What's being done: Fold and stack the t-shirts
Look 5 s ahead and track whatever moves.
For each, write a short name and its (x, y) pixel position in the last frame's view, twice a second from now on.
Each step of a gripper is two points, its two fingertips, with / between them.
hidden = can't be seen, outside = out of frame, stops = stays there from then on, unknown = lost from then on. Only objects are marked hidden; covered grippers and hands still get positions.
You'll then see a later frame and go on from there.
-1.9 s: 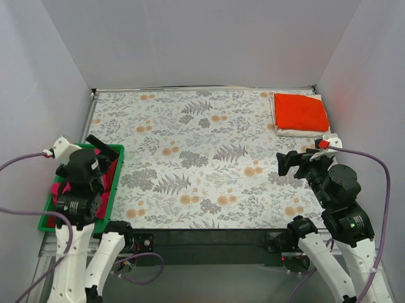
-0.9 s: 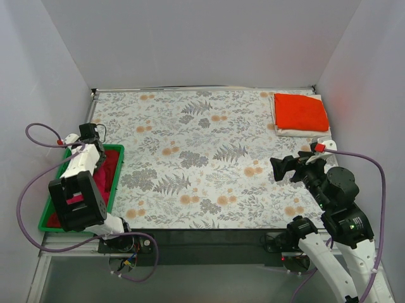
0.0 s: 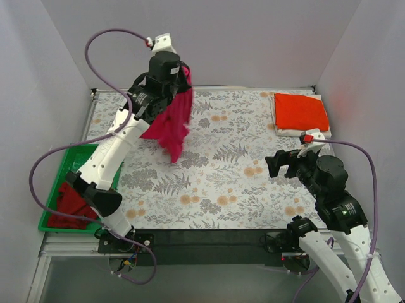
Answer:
magenta t-shirt: (170, 117) (237, 122) (214, 169) (214, 169) (214, 169) (214, 170) (214, 173) (213, 174) (208, 167) (203, 163) (202, 165)
robot's left gripper: (182, 78)/(185, 77) (188, 97)/(192, 96) (155, 155)/(176, 148) (156, 173)/(176, 167) (157, 172)/(178, 166) (158, 173)/(178, 167) (169, 152)/(190, 147) (184, 149)/(201, 148) (194, 133)/(197, 133) (161, 148)/(173, 138) (148, 169)/(162, 156)
robot's right gripper: (266, 156)/(291, 150) (257, 158)/(280, 150) (247, 166)/(261, 160) (242, 187)/(251, 184) (244, 187)/(251, 185) (242, 188)/(242, 187) (229, 215)/(229, 215) (231, 217)/(232, 216) (242, 199)/(242, 199) (239, 190)/(239, 189) (240, 204)/(240, 204)

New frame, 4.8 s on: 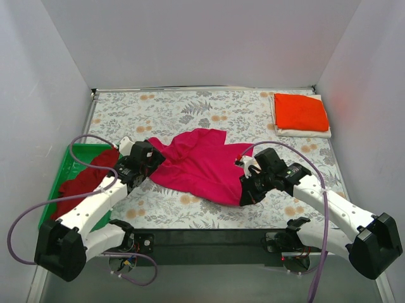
magenta t-shirt: (202, 165) (201, 165) (201, 165) (198, 161) (202, 130) (206, 119) (207, 133) (207, 147) (208, 155) stops
robot's left gripper: (148, 170)/(162, 156) (162, 149)/(176, 141) (166, 145)/(169, 144) (131, 123)/(133, 121) (126, 83)/(128, 81) (69, 42)/(72, 40) (49, 32)/(52, 30) (145, 100)/(147, 99) (151, 99)/(153, 98) (151, 99)/(154, 97) (142, 97)/(160, 87)
robot's right gripper: (240, 204)/(240, 204) (241, 203)/(241, 203) (242, 203)/(243, 202) (251, 191)/(252, 191) (260, 131)/(261, 130) (302, 94)/(303, 94) (314, 100)/(315, 99) (270, 124)/(270, 123) (272, 118)/(272, 118) (267, 105)/(268, 104) (256, 105)/(267, 103)

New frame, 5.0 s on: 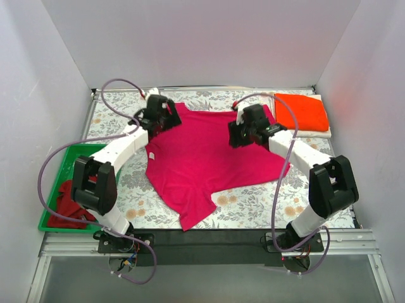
magenta t-shirt: (208, 153) (208, 153) (201, 157) (200, 158) (200, 158) (200, 158) (201, 158) (201, 158) (201, 158) (202, 160) (204, 164)
robot's left gripper: (164, 127)/(178, 121) (160, 174)/(167, 171) (140, 177)/(147, 172) (147, 158)/(163, 151) (147, 158)/(164, 152) (146, 158)/(163, 152) (145, 157)/(162, 151) (144, 162)/(161, 155) (142, 172)/(158, 164) (140, 183)/(152, 173) (136, 197)/(150, 184)
robot's right gripper: (231, 143)/(240, 140) (245, 168)/(254, 166) (273, 165)/(279, 166) (279, 176)/(282, 178) (276, 175)/(279, 177) (276, 178)/(277, 178) (282, 186)/(285, 187) (270, 172)/(280, 176) (239, 169)/(250, 168) (245, 180)/(259, 178) (252, 194)/(268, 193)

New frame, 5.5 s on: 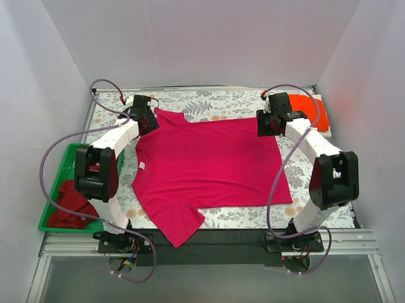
robot's left gripper: (138, 135)/(151, 128) (138, 135)/(150, 131) (133, 140)/(146, 134) (160, 107)/(168, 104) (168, 117)/(173, 116) (175, 116)/(180, 116) (179, 111)/(189, 110) (151, 108)/(164, 104) (139, 123)/(154, 119) (140, 122)/(153, 119) (140, 128)/(151, 125)
robot's right gripper: (258, 134)/(266, 133) (256, 128)/(262, 128) (255, 129)/(261, 128) (253, 122)/(258, 122) (252, 122)/(258, 122) (252, 122)/(258, 121) (253, 122)/(259, 121) (261, 117)/(267, 116) stops

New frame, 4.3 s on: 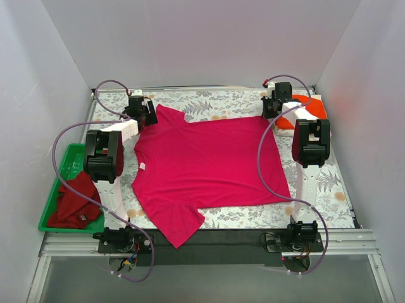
robot's left gripper: (140, 122)/(153, 119) (140, 128)/(151, 125) (141, 128)/(149, 126) (145, 130)/(148, 129) (146, 120)/(148, 119) (145, 121)/(147, 121) (143, 123)/(145, 122) (139, 129)/(142, 128) (138, 139)/(140, 138) (137, 140)/(139, 139) (133, 149)/(148, 141)
robot's right gripper: (263, 116)/(264, 116) (263, 116)/(264, 116) (263, 117)/(264, 117) (263, 116)/(264, 116) (267, 113)/(267, 113) (267, 115)/(268, 115) (273, 113)/(273, 113) (277, 121)/(277, 121) (276, 130)/(276, 130) (278, 131)/(278, 131) (272, 139)/(280, 140)

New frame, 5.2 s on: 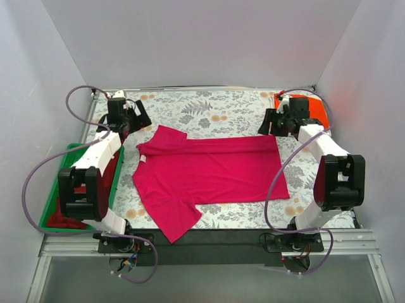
robot's left gripper: (132, 128)/(151, 120) (151, 128)/(161, 126) (157, 127)/(165, 126) (161, 127)/(163, 127) (160, 131)/(162, 130) (166, 169)/(168, 168) (172, 178)/(174, 177) (176, 186)/(178, 184) (164, 185)/(177, 178) (151, 177)/(164, 170) (145, 175)/(157, 168)
robot's right gripper: (259, 131)/(269, 132) (236, 138)/(245, 138) (232, 143)/(241, 142) (230, 144)/(239, 142) (230, 143)/(239, 142) (228, 145)/(236, 143) (219, 150)/(228, 147) (200, 153)/(208, 149) (180, 158)/(186, 151) (180, 157)/(181, 155) (194, 165)/(195, 164)

